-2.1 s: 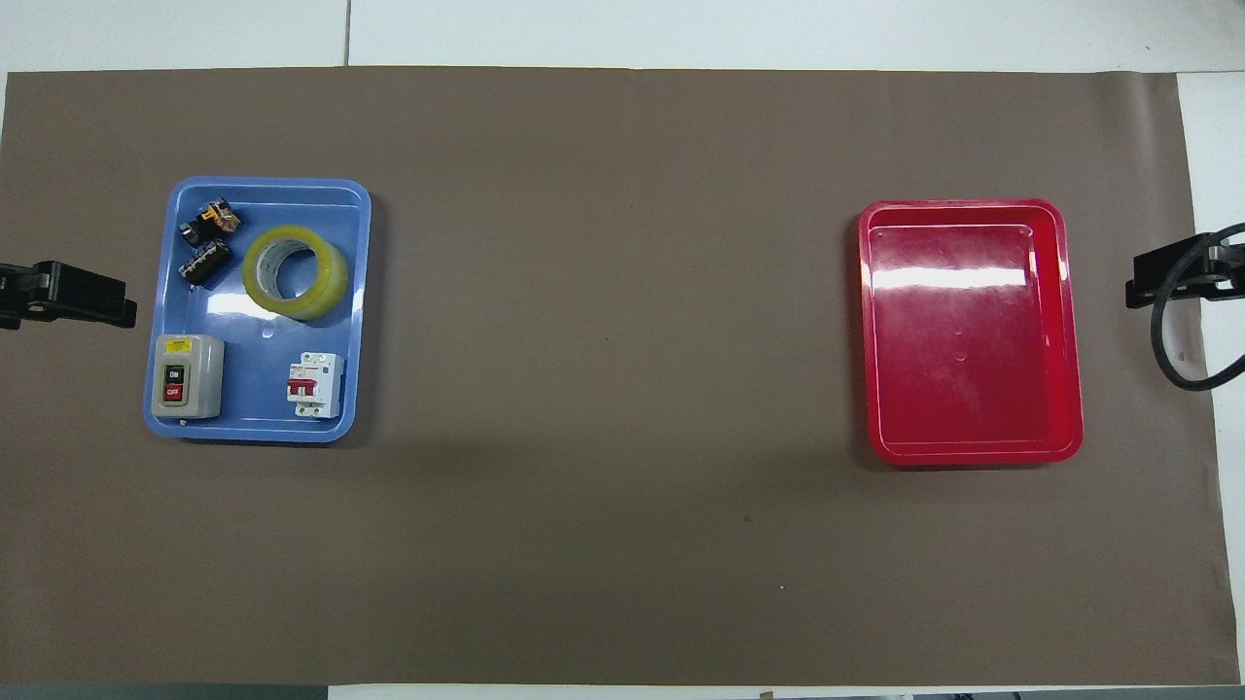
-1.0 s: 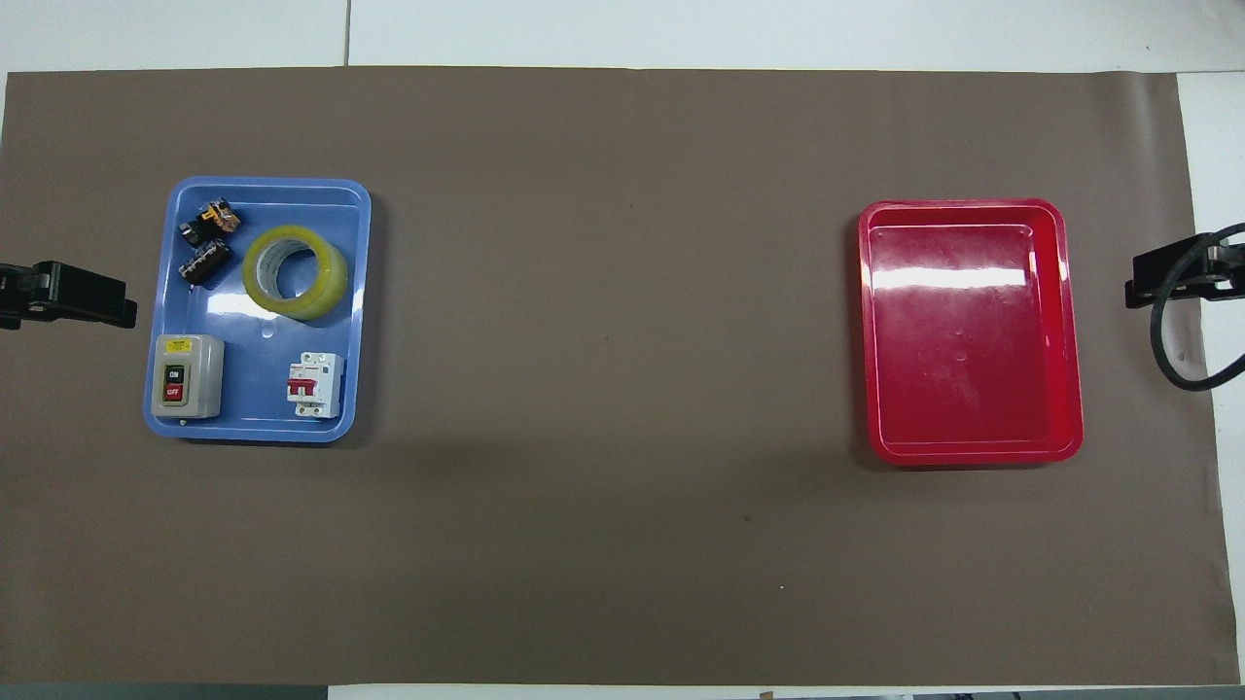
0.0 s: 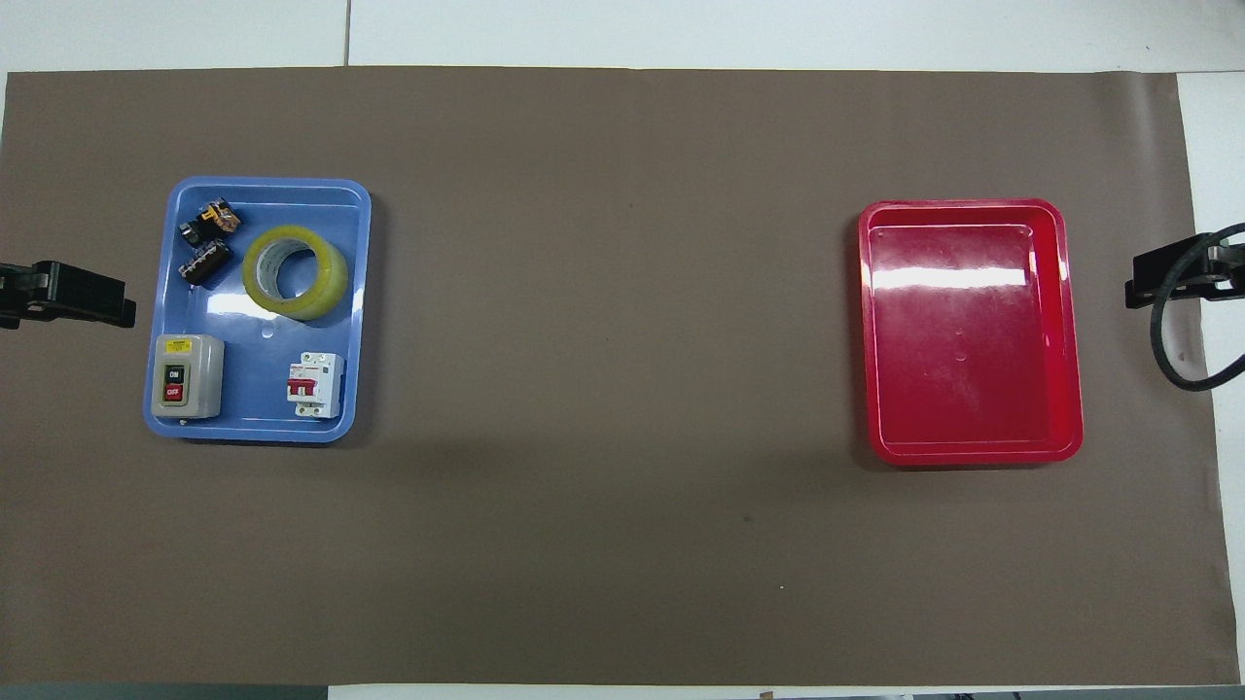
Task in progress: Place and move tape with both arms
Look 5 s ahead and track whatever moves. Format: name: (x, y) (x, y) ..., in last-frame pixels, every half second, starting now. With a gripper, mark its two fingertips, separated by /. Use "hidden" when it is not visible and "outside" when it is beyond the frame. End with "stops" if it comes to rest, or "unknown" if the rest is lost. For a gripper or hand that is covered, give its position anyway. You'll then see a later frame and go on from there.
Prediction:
robot's left gripper: (120, 312)/(11, 315) (116, 311)/(6, 312) (113, 312)/(2, 313) (114, 312)/(4, 313) (164, 265)/(66, 267) (241, 257)/(162, 259) (268, 265)/(196, 269) (281, 265)/(228, 268) (267, 268)/(252, 269) stops

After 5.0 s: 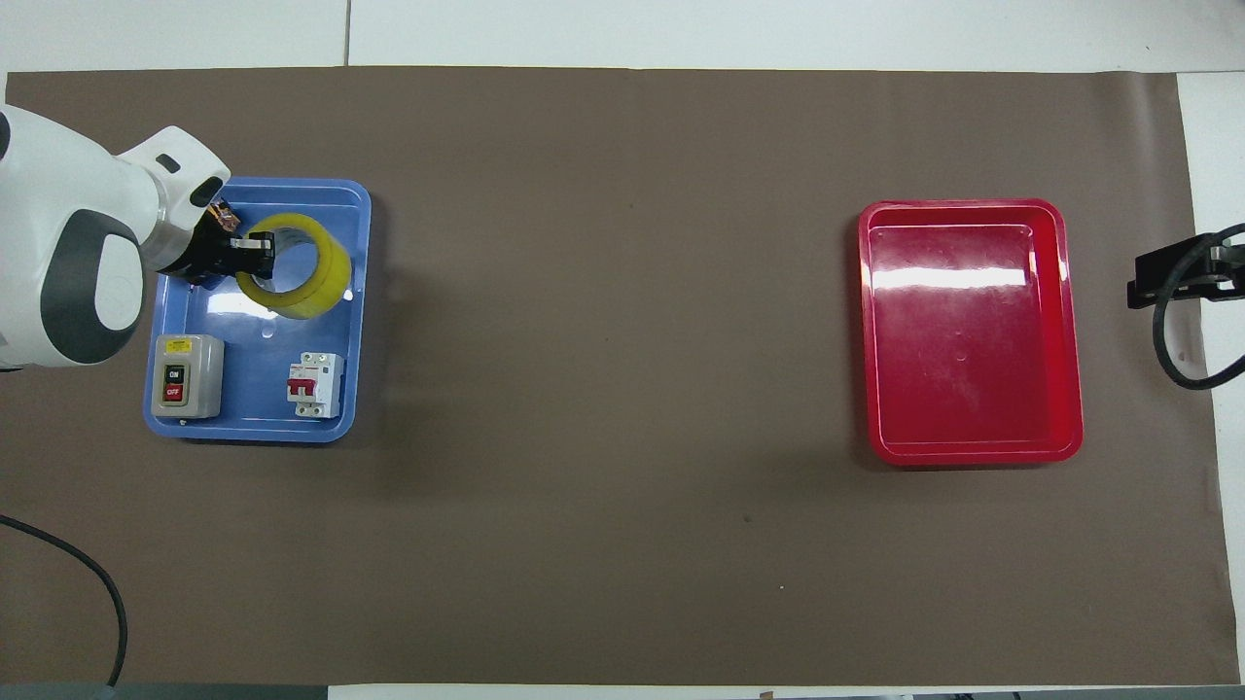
yellow tape roll: (294, 264) (440, 273) (550, 289) (588, 305) (601, 317) stops
robot's left gripper: (261, 266)/(245, 268) (411, 277)/(394, 280) (519, 292)/(503, 297) (558, 305)/(543, 308) (572, 317)/(557, 320) (580, 313)/(550, 320) (546, 258)/(476, 281) (426, 251)/(346, 269) (287, 262)/(198, 274) (188, 271)/(88, 282) (136, 283)/(32, 294)
robot's right gripper: outside/(1139, 295) outside/(1140, 295) outside/(1140, 295) outside/(1140, 295) outside/(1140, 295) outside/(1140, 295) outside/(1140, 295) (1223, 293)/(1106, 292) (1032, 256)/(931, 270) (794, 275)/(707, 284) (690, 293)/(614, 301)

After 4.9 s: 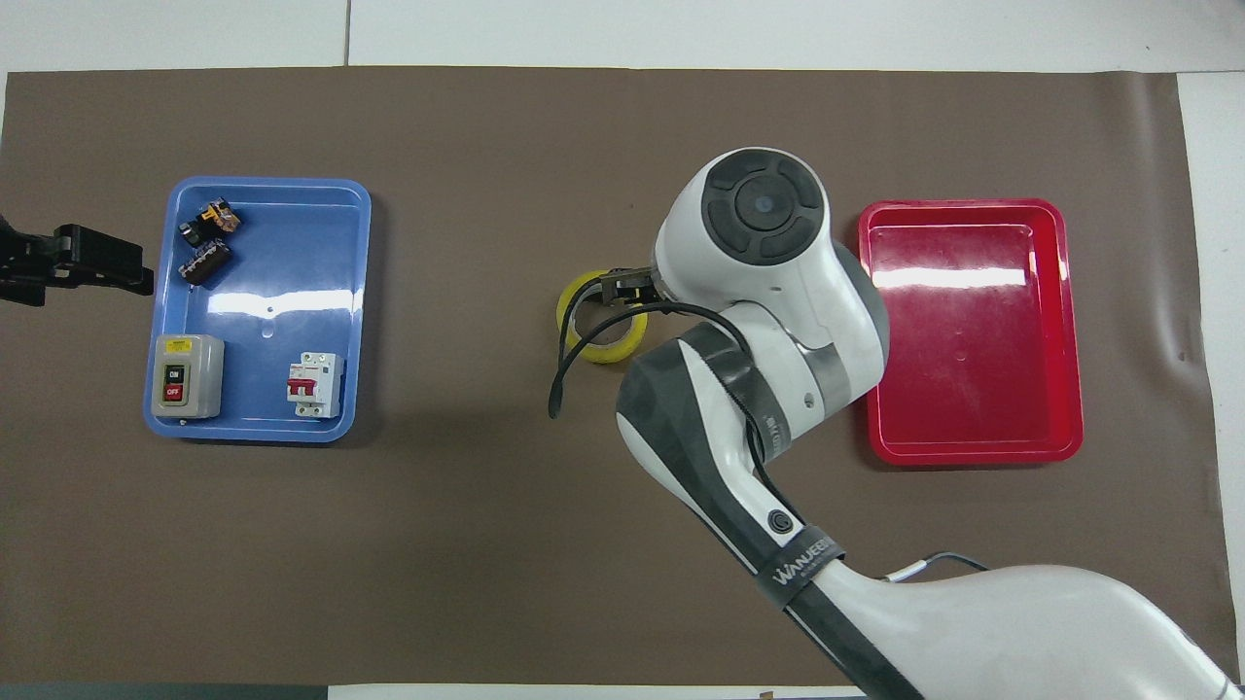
yellow tape roll: (603, 317) (603, 317) (603, 317) (603, 317) (603, 317) (614, 325) (631, 293) (780, 238) (916, 256) (971, 309) (961, 325)
robot's left gripper: (139, 280)/(37, 292) (136, 293)/(33, 304) (134, 315)/(29, 326) (133, 315)/(29, 320) stops
robot's right gripper: (717, 287)/(638, 295) (677, 298)/(607, 307) (683, 308)/(617, 322) (684, 308)/(619, 323) (680, 313)/(623, 326) (657, 318)/(641, 321) (680, 287)/(663, 290) (830, 238)/(812, 239) (973, 251)/(955, 254) (1010, 308)/(993, 311) (1003, 318)/(987, 321)

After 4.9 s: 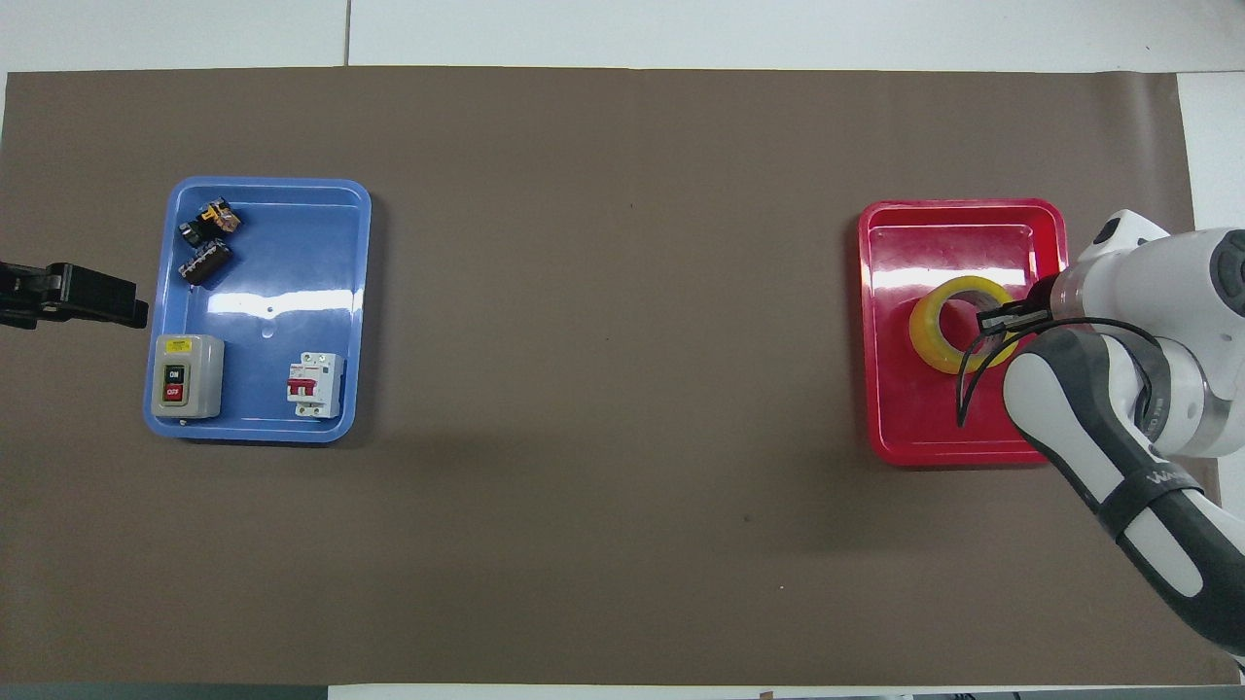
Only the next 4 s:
robot's right gripper: (1004, 316)/(988, 320) (996, 319)/(980, 322) (1008, 312)/(969, 321) (1045, 275)/(968, 280) (1166, 275)/(1064, 270) (1240, 302)/(1123, 290) (1239, 304)/(1119, 294) (1210, 290)/(1091, 285) (1230, 289)/(1112, 288)

